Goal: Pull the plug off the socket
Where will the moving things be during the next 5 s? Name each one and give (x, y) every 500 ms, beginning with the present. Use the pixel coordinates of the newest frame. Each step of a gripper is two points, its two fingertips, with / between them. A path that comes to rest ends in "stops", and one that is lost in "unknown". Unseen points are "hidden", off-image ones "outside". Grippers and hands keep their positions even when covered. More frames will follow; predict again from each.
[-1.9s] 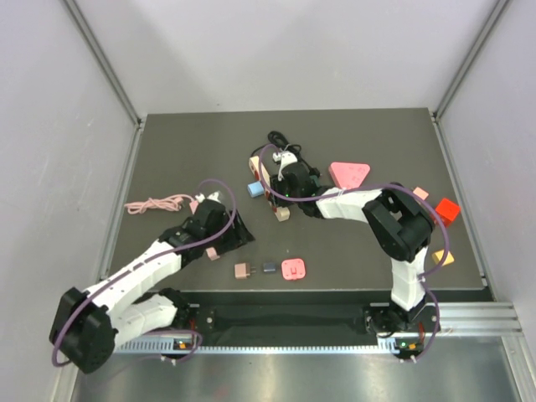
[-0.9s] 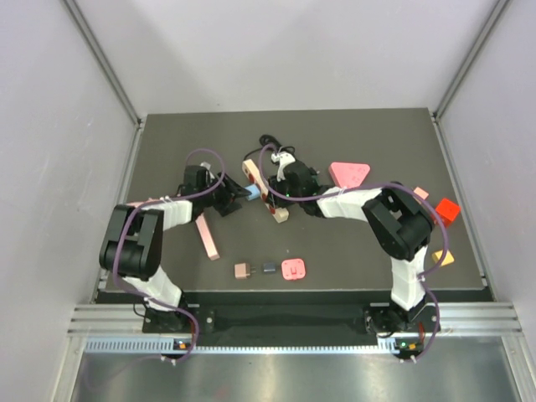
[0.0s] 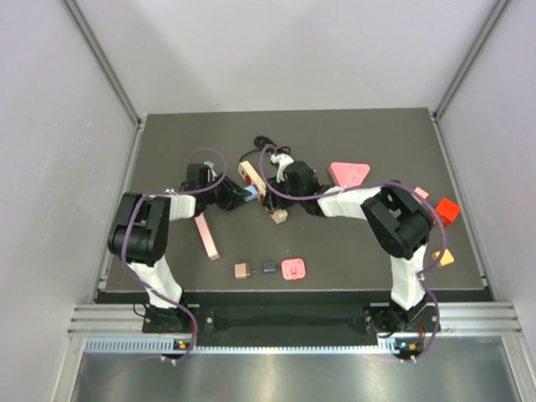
light blue plug: (250, 193) (249, 195) (249, 197) (251, 198) (252, 199) (249, 200) (245, 201) (252, 197) (262, 191) (263, 194) (258, 200)
beige power strip with red sockets: (262, 193) (262, 195) (263, 198) (265, 200) (265, 200) (263, 200) (259, 202) (266, 197) (275, 191) (277, 193) (273, 200)
robot's left gripper: (247, 199)/(250, 194) (245, 200)/(249, 195) (246, 203)/(250, 198) (248, 204)/(252, 199) (248, 204)/(252, 200) (246, 205)/(251, 201) (239, 206)/(243, 202) (236, 206)/(240, 202) (233, 203)/(233, 203) (239, 211)/(245, 205) (252, 210)/(258, 203)
robot's right gripper: (263, 204)/(272, 200) (258, 210)/(277, 201) (253, 184)/(272, 178) (252, 187)/(269, 182) (255, 188)/(261, 186) (254, 188)/(260, 185) (250, 189)/(255, 186) (248, 188)/(254, 185) (275, 172)/(281, 170) (264, 183)/(270, 181) (259, 191)/(264, 189)

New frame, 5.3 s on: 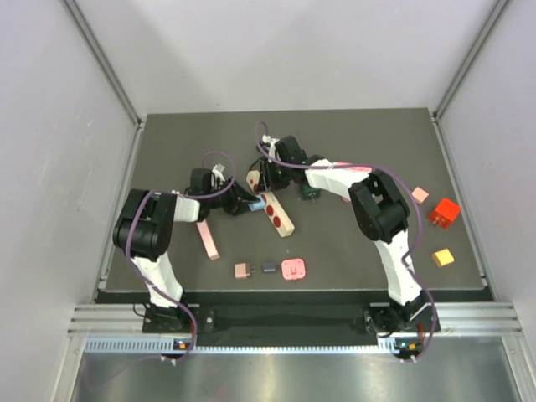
light blue plug: (256, 203) (251, 206) (244, 207) (238, 205) (233, 205) (227, 206) (222, 204) (240, 213) (278, 242) (303, 258) (323, 269)
beige power strip with red sockets: (271, 203) (264, 206) (257, 208) (251, 205) (245, 205) (253, 203) (277, 187) (286, 177) (282, 178) stops
dark green cube adapter: (310, 189) (310, 189) (310, 189) (310, 189) (310, 189) (310, 189) (314, 187) (321, 184) stops
robot's left gripper: (255, 205)/(259, 200) (251, 207)/(254, 202) (243, 208)/(246, 204) (233, 202)/(237, 198) (229, 205)/(233, 201) (227, 208)/(230, 203) (220, 204)/(222, 200) (234, 208)/(238, 206) (276, 246)/(281, 245) (315, 254)/(321, 255) (322, 266)/(329, 266)
robot's right gripper: (257, 192)/(263, 190) (255, 193)/(261, 191) (251, 194)/(256, 192) (242, 186)/(247, 184) (240, 190)/(246, 188) (238, 194)/(244, 192) (283, 163)/(290, 163) (275, 164)/(282, 163) (263, 167)/(287, 162) (322, 139)/(351, 140) (343, 174)/(371, 176)

